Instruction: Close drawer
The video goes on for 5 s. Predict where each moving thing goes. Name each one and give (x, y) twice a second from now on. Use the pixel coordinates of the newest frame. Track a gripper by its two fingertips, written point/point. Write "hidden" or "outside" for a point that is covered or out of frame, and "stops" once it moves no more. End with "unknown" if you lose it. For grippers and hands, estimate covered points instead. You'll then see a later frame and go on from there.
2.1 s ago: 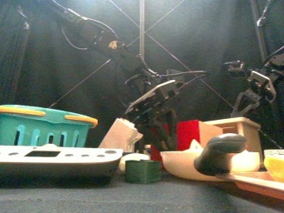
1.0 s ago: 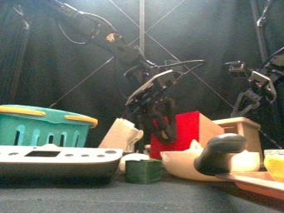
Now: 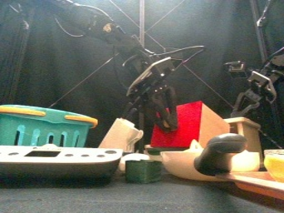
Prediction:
red-fronted wooden drawer: (190, 133) (196, 134) (199, 135) (200, 136) (199, 137) (199, 138) (200, 137) (201, 137) (202, 142) (203, 145) (204, 145)
left gripper: (165, 132)/(174, 129) (172, 133)/(181, 131) (176, 135)/(185, 132) (176, 136)/(185, 134) (175, 138)/(185, 135) (174, 139)/(183, 137) (176, 139)/(185, 136) (178, 139)/(187, 136) (179, 147)/(187, 144) (180, 152)/(188, 149) (182, 152)/(189, 149)
right gripper: (231, 118)/(236, 119) (231, 118)/(236, 119) (231, 118)/(236, 119) (231, 118)/(236, 119) (229, 118)/(234, 120) (225, 120)/(230, 121) (227, 120)/(232, 121) (232, 119)/(236, 120) (236, 122)/(240, 123) (240, 125)/(245, 126) (244, 130)/(248, 131)

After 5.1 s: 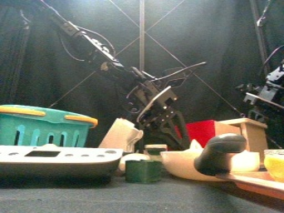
red-fronted wooden drawer: (204, 145) (203, 141) (202, 138) (200, 135) (197, 136) (197, 132) (197, 133) (196, 141) (195, 144) (196, 142) (192, 144)
left gripper: (182, 152)/(189, 149) (180, 147)/(187, 144) (178, 140)/(186, 137) (175, 134)/(182, 131) (172, 134)/(179, 131) (174, 130)/(182, 126) (175, 133)/(183, 129) (172, 149)/(179, 146) (171, 153)/(178, 150) (172, 150)/(179, 147) (163, 151)/(170, 148)
right gripper: (244, 131)/(249, 132) (244, 131)/(249, 132) (244, 131)/(249, 132) (244, 130)/(248, 132) (244, 130)/(248, 132) (244, 130)/(248, 132) (243, 130)/(248, 132) (242, 131)/(247, 132) (241, 132)/(246, 133) (241, 130)/(245, 131) (240, 121)/(244, 122)

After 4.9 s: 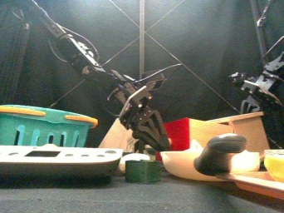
left gripper: (163, 152)/(170, 149) (162, 147)/(169, 144) (162, 151)/(169, 148) (166, 154)/(173, 152) (164, 155)/(171, 152) (153, 160)/(158, 156) (149, 160)/(154, 157) (151, 157)/(155, 154) (153, 156)/(158, 153) (156, 156)/(160, 153) (157, 156)/(161, 153)
right gripper: (240, 122)/(244, 124) (240, 117)/(244, 118) (249, 124)/(253, 125) (250, 123)/(254, 124) (233, 110)/(237, 111) (216, 105)/(220, 106) (217, 109)/(221, 110) (235, 121)/(239, 123) (245, 127)/(249, 129) (247, 129)/(251, 131) (244, 130)/(248, 131)

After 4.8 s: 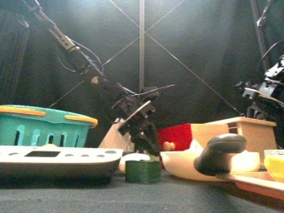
left gripper: (156, 156)/(160, 153) (158, 156)/(162, 153) (159, 152)/(163, 149) (160, 147)/(164, 145) (168, 144)/(172, 141) (175, 142)/(179, 139) (178, 139)/(182, 137) (181, 138)/(185, 135) (179, 132)/(183, 129) (169, 119)/(172, 116) (166, 121)/(170, 118)

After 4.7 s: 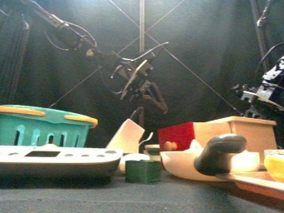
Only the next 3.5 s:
red-fronted wooden drawer: (194, 147) (195, 147) (196, 146) (208, 145) (220, 145) (228, 144) (227, 143) (226, 142)
wooden drawer box: (234, 144) (233, 143) (233, 143) (232, 143) (232, 143) (231, 143) (229, 142) (227, 141)
left gripper: (164, 114)/(167, 111) (168, 127)/(172, 124) (172, 140)/(176, 137) (185, 134)/(188, 131) (197, 131)/(200, 128) (206, 130)/(209, 128) (208, 129)/(212, 126) (211, 127)/(214, 124)
right gripper: (241, 131)/(246, 132) (241, 131)/(245, 132) (241, 130)/(245, 132) (240, 130)/(245, 132) (240, 130)/(244, 132) (238, 130)/(243, 131) (231, 129)/(236, 131) (225, 129)/(229, 130)

